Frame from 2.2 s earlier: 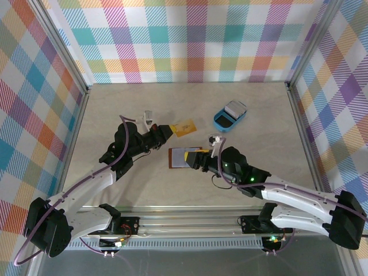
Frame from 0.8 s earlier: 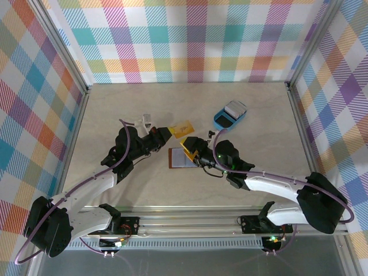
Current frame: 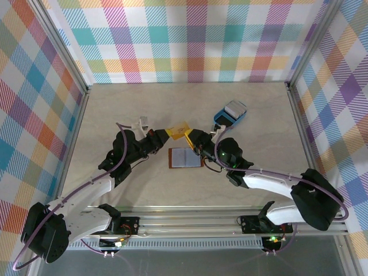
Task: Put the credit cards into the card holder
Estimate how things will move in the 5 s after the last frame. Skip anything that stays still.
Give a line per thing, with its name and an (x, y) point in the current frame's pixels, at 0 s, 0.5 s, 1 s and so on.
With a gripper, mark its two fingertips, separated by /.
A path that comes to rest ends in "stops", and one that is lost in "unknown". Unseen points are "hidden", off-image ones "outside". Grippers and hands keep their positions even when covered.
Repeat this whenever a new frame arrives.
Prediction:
gold credit card: (179, 131) (179, 132) (183, 133) (184, 137) (181, 143) (180, 144) (180, 145) (179, 143) (178, 140) (179, 133) (179, 132)
robot's left gripper: (171, 132)/(171, 132) (169, 135)/(169, 135) (161, 140)/(168, 134) (164, 138)/(172, 133) (164, 127)/(170, 123) (167, 127)/(171, 123) (168, 129)/(171, 125) (172, 133)/(174, 130) (175, 132)/(175, 132) (175, 127)/(175, 127) (174, 124)/(174, 124)
robot's right gripper: (187, 132)/(188, 135) (185, 133)/(185, 135) (190, 132)/(190, 132) (191, 135)/(192, 135) (186, 140)/(187, 140) (188, 139)/(188, 139) (186, 140)/(186, 140) (184, 137)/(184, 137) (182, 134)/(184, 136) (183, 137)/(185, 140) (186, 136)/(188, 137)

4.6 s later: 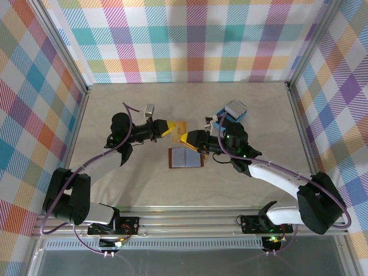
gold credit card: (179, 132) (179, 133) (179, 133) (184, 146) (187, 156) (188, 153) (190, 154) (189, 153) (188, 154) stops
robot's left gripper: (175, 126)/(175, 126) (174, 125)/(174, 125) (174, 129)/(175, 126) (160, 145)/(170, 139) (166, 158)/(177, 151) (168, 157)/(178, 150) (170, 157)/(180, 152) stops
robot's right gripper: (182, 137)/(185, 140) (186, 136)/(188, 137) (186, 136)/(186, 136) (193, 150)/(193, 150) (192, 158)/(192, 158) (192, 153)/(192, 153) (195, 155)/(195, 155) (193, 155)/(193, 155) (192, 154)/(192, 154) (192, 155)/(193, 155) (193, 157)/(193, 157)

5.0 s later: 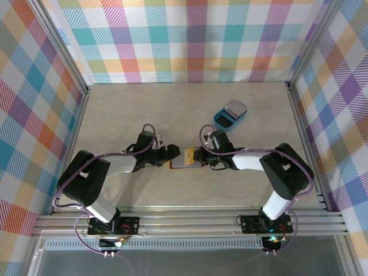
robot's right gripper: (193, 157)/(194, 157) (192, 157)/(192, 157) (191, 160)/(191, 160) (191, 160)/(191, 160) (189, 160)/(189, 160) (188, 161)/(192, 162) (193, 148)/(201, 150) (190, 152)/(198, 153) (185, 153)/(193, 154) (186, 156)/(194, 156) (186, 158)/(193, 157)

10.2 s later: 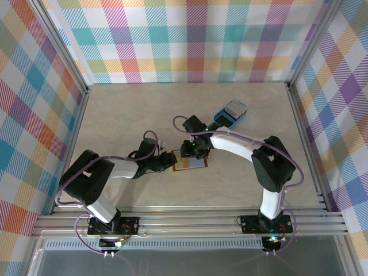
robot's left gripper: (174, 162)/(177, 161) (174, 162)/(177, 161) (174, 162)/(177, 161) (174, 162)/(177, 161) (174, 162)/(177, 161) (174, 162)/(177, 161) (174, 162)/(177, 161) (171, 163)/(174, 162) (166, 163)/(169, 161) (161, 143)/(167, 142) (166, 126)/(179, 130)
robot's right gripper: (185, 155)/(194, 155) (193, 153)/(203, 152) (194, 155)/(204, 154) (193, 157)/(202, 155) (190, 156)/(199, 155) (188, 155)/(196, 155) (185, 155)/(193, 155) (180, 155)/(188, 155) (179, 153)/(186, 154) (206, 128)/(215, 126) (224, 118)/(239, 111)

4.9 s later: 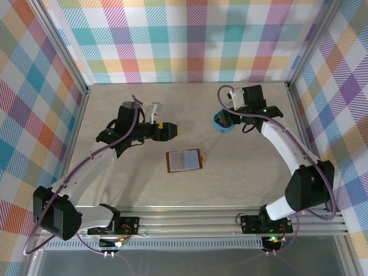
pale grey credit card: hidden hidden hidden hidden hidden hidden hidden hidden hidden (231, 113) (218, 121)
robot's left gripper: (166, 126)/(178, 129) (165, 128)/(178, 133) (167, 129)/(180, 134) (167, 131)/(180, 136) (167, 134)/(180, 138) (167, 134)/(180, 137) (167, 134)/(180, 138) (167, 134)/(180, 138) (167, 135)/(180, 139) (167, 135)/(180, 138) (162, 132)/(172, 128)
robot's right gripper: (224, 117)/(237, 112) (227, 117)/(244, 107) (226, 119)/(239, 105) (227, 114)/(237, 99) (229, 114)/(239, 98) (232, 111)/(239, 100) (233, 109)/(238, 101) (233, 107)/(236, 102) (234, 106)/(235, 103) (232, 104)/(232, 104) (219, 117)/(219, 117)

